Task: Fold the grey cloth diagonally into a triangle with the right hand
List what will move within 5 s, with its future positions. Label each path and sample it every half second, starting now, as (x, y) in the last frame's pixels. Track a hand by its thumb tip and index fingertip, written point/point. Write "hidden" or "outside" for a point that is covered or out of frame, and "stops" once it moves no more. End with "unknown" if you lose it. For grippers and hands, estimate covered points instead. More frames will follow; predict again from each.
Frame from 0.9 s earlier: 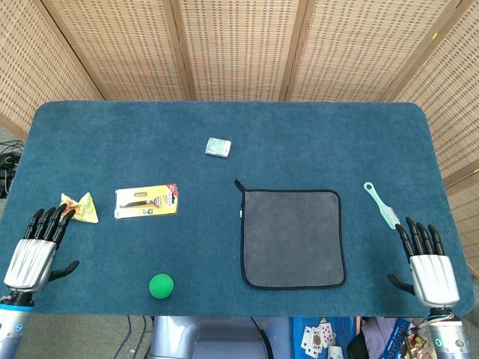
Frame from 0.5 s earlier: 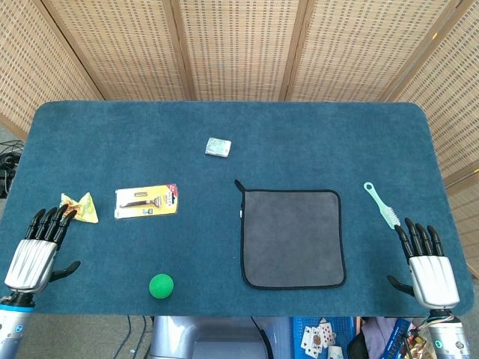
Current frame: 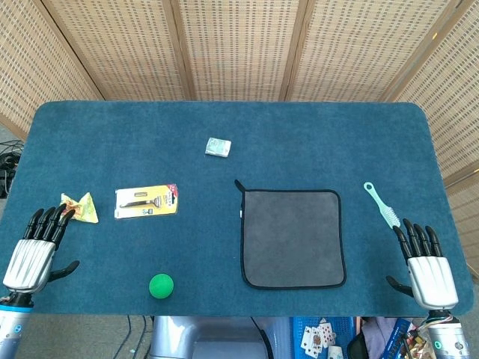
right robot hand: (387, 277)/(394, 227) (377, 282)/(381, 232) (347, 292)/(344, 243) (334, 291)/(329, 244) (336, 290)/(332, 243) (335, 287)/(332, 242) (336, 282)/(332, 241) (338, 275)/(334, 251) (338, 272)/(337, 257) (337, 268)/(338, 256) (330, 257)/(331, 244)

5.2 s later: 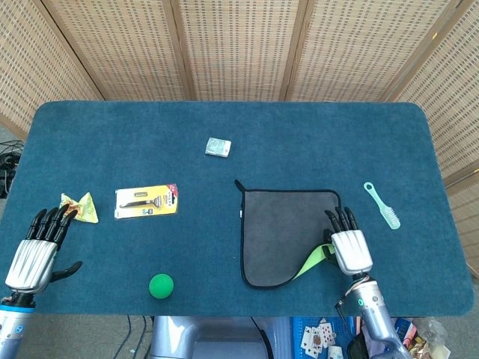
grey cloth with green underside: (289, 235) (286, 231) (283, 227) (282, 224) (282, 223) (281, 223) (279, 223) stops
right robot hand: (325, 248)/(326, 235) (312, 227)/(311, 213) (291, 211)/(290, 197) (287, 202)/(285, 188) (285, 199)/(284, 184) (279, 198)/(277, 184) (270, 198)/(268, 185) (265, 196)/(262, 182) (261, 195)/(259, 181) (259, 199)/(255, 178) (262, 202)/(254, 169)

